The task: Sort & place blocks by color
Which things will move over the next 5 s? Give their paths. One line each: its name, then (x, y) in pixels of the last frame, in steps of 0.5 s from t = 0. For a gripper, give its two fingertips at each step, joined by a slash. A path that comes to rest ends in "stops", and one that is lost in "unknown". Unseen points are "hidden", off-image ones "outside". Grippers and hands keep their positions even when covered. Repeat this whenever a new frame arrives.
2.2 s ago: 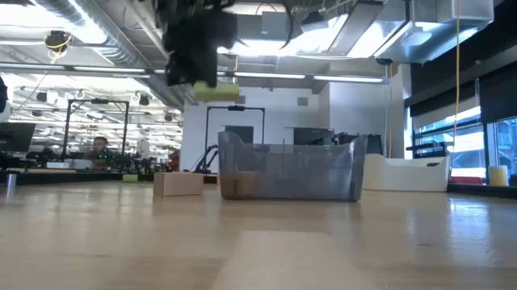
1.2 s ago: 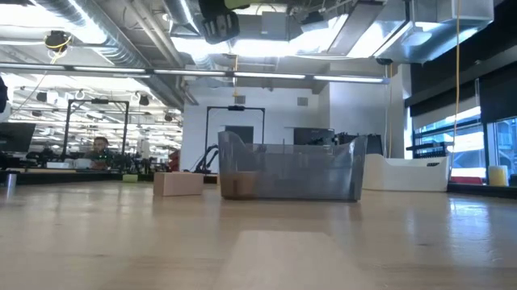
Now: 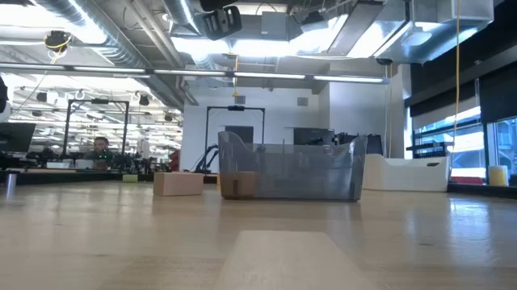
green rectangular block: hidden hidden (292, 9) (348, 69) (383, 118) (394, 149) (400, 160) hidden hidden hidden hidden
robot's left gripper: outside outside (248, 32)/(245, 11) (252, 54)/(251, 40) (249, 56)/(248, 42) (246, 62)/(246, 48) (245, 63)/(246, 50) (187, 103)/(194, 95) (178, 136)/(186, 131) (176, 163)/(182, 162) (176, 171)/(182, 171)
robot's right gripper: outside outside (277, 3)/(278, 4) (365, 90)/(369, 89) (389, 125)/(392, 124) (395, 159)/(398, 158) (391, 160)/(397, 158) (370, 89)/(376, 90) (359, 20)/(363, 27) (359, 14)/(361, 21) (359, 14)/(361, 21)

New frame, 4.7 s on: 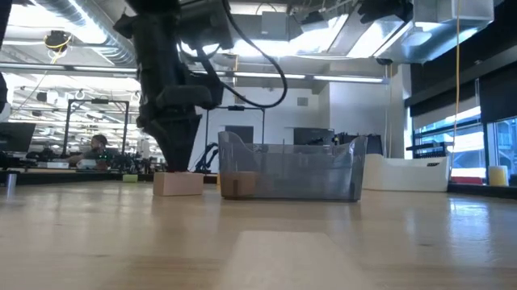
tan rectangular block: (179, 184) (176, 184) (178, 168) (190, 94) (208, 35) (210, 21) (209, 19) (210, 19) (209, 6) (211, 2) (214, 1)
robot's left gripper: (177, 170)/(184, 170) (172, 182)/(178, 184) (164, 190)/(167, 191) (191, 94)/(193, 85) (213, 37)/(213, 21) (210, 29)/(209, 12) (210, 29)/(209, 12) (211, 28)/(210, 11) (210, 16)/outside (212, 9)/outside (216, 4)/outside
robot's right gripper: (359, 14)/(361, 21) (359, 14)/(361, 21) (358, 14)/(361, 22) (356, 5)/(354, 14) outside/(313, 2) (272, 1)/(267, 7) (268, 3)/(267, 4) outside/(245, 5) outside outside outside

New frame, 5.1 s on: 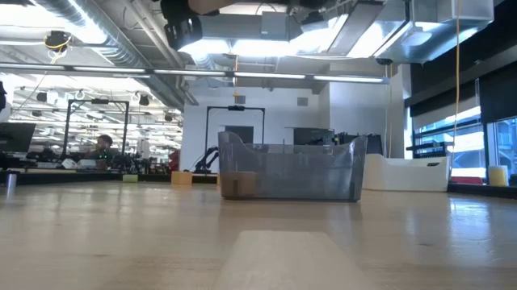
tan rectangular block: (214, 1) (215, 0) (218, 5) (249, 17) (315, 11) hidden hidden hidden hidden hidden hidden
robot's left gripper: (216, 4)/outside (216, 1)/outside (208, 28)/outside (194, 76)/(193, 60) (193, 79)/(190, 67) stops
robot's right gripper: outside outside outside (246, 18)/(246, 20) (349, 6)/(353, 15) outside outside outside outside outside outside

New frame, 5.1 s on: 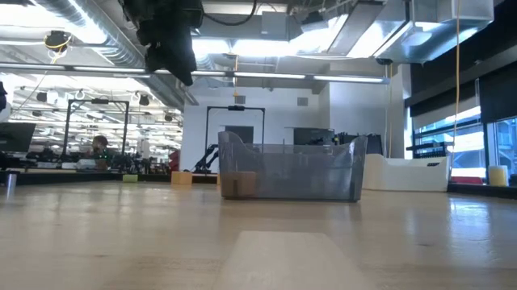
orange triangular block: hidden hidden hidden hidden hidden hidden hidden hidden hidden (194, 87) (257, 134)
robot's left gripper: (192, 83)/(195, 70) (128, 77)/(130, 53) outside outside outside outside outside outside outside (225, 74)/(230, 62) (258, 139)/(264, 130)

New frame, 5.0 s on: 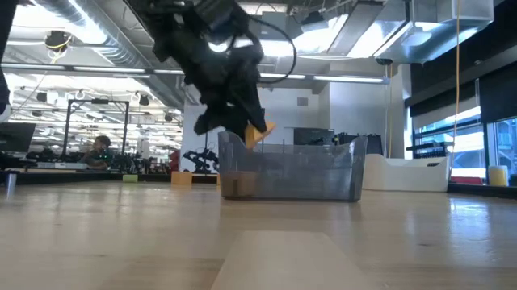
orange triangular block: (257, 134) (252, 173) (250, 183) stops
robot's left gripper: (258, 139)/(264, 130) (254, 159)/(264, 150) (275, 101)/(281, 82) (215, 72)/(224, 60) (187, 104)/(197, 98) (186, 138)/(190, 136) (191, 149)/(184, 150) (187, 165)/(178, 167) (190, 165)/(181, 168) (193, 165)/(183, 168) (192, 176)/(182, 179)
robot's right gripper: outside outside outside outside (308, 9)/(319, 21) (304, 34)/(317, 42) (303, 40)/(316, 47) (305, 44)/(317, 49) stops

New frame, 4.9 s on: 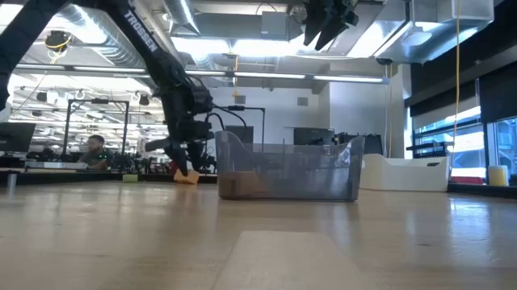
orange rectangular block: (187, 176) (192, 175) (192, 175) (192, 176) (190, 177) (184, 178) (179, 179) stops
robot's left gripper: (192, 175)/(182, 177) (193, 178)/(184, 180) (194, 179)/(187, 181) (194, 181)/(188, 182) (193, 182)/(189, 180) (194, 184)/(189, 182) (191, 171)/(188, 170) (187, 168)/(185, 167) (181, 154)/(179, 153) stops

